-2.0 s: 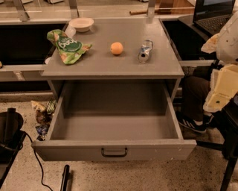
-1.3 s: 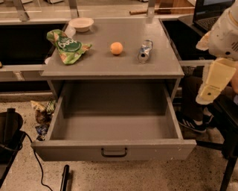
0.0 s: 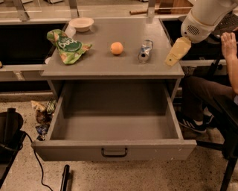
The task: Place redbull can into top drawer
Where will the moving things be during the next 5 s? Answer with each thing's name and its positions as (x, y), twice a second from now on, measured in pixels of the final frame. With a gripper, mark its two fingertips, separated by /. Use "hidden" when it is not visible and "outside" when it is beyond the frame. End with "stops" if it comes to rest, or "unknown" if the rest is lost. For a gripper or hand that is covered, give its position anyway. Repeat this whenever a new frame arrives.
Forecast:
silver and blue Red Bull can: (145, 51) (145, 51) (145, 51) (145, 51) (145, 51) (145, 51) (145, 51) (145, 51) (145, 51) (146, 50) (149, 47)
robot gripper with yellow fingers: (168, 65)/(188, 33) (163, 62)/(189, 35) (157, 56)/(189, 40) (152, 51)/(187, 45) (146, 49)/(180, 47) (144, 48)/(178, 47) (141, 44)/(175, 44) (138, 44)/(171, 43) (136, 49)/(167, 47) (138, 53)/(162, 50) (145, 53)/(155, 51)

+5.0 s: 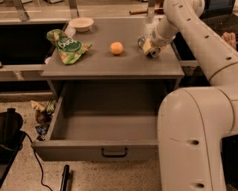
silver and blue Red Bull can: (149, 47) (144, 44) (144, 39) (139, 38) (128, 43) (118, 51) (112, 66) (110, 72) (113, 85) (118, 101) (120, 111)
robot gripper with yellow fingers: (145, 53)/(155, 51) (143, 50)/(152, 48) (144, 45)/(152, 44) (140, 45)/(148, 44) (131, 51)/(139, 48) (123, 60)/(131, 56) (117, 74)/(125, 69) (116, 80)/(123, 74) (118, 93)/(125, 87) (123, 108)/(128, 102) (125, 118)/(130, 112)

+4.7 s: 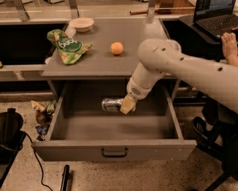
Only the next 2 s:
silver and blue Red Bull can: (119, 105) (121, 114) (125, 118) (128, 120) (131, 123)
robot gripper with yellow fingers: (123, 113)/(129, 106) (125, 121)/(130, 115) (126, 124)/(134, 116) (125, 125)/(139, 114) (125, 125)/(143, 111)

